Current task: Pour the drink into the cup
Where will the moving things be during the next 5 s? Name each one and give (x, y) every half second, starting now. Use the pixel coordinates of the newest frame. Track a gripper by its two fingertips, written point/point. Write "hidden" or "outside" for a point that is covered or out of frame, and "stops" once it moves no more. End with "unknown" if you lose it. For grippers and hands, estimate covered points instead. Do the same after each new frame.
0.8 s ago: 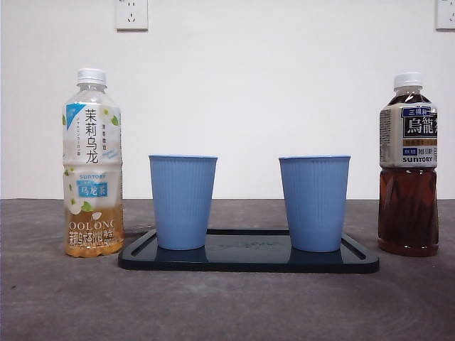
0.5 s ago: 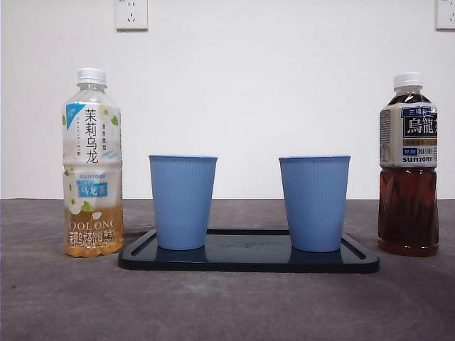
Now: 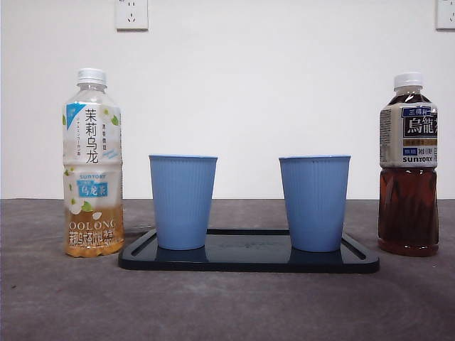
black robot gripper: outside outside outside outside outside outside outside (392, 126)/(454, 138) (378, 145)/(443, 156) (371, 171)/(435, 178) (376, 179)/(436, 179)

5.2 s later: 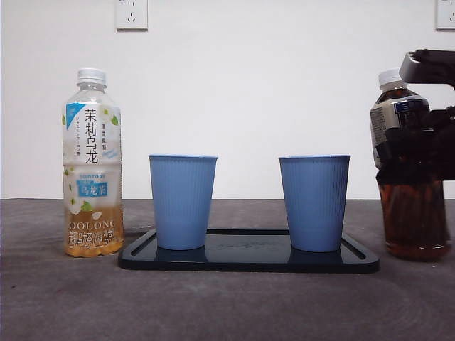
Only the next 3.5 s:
dark oolong tea bottle: (407, 169) (411, 106) (418, 86) (422, 108) (425, 106) (424, 89) (437, 92) (417, 141)
black robot gripper: (378, 179)/(437, 176) (399, 128)/(433, 93) (418, 115)/(430, 62) (429, 135)/(423, 81) (432, 132)/(424, 78) (419, 116)/(422, 63) (419, 107)/(454, 82) (390, 154)/(441, 148)

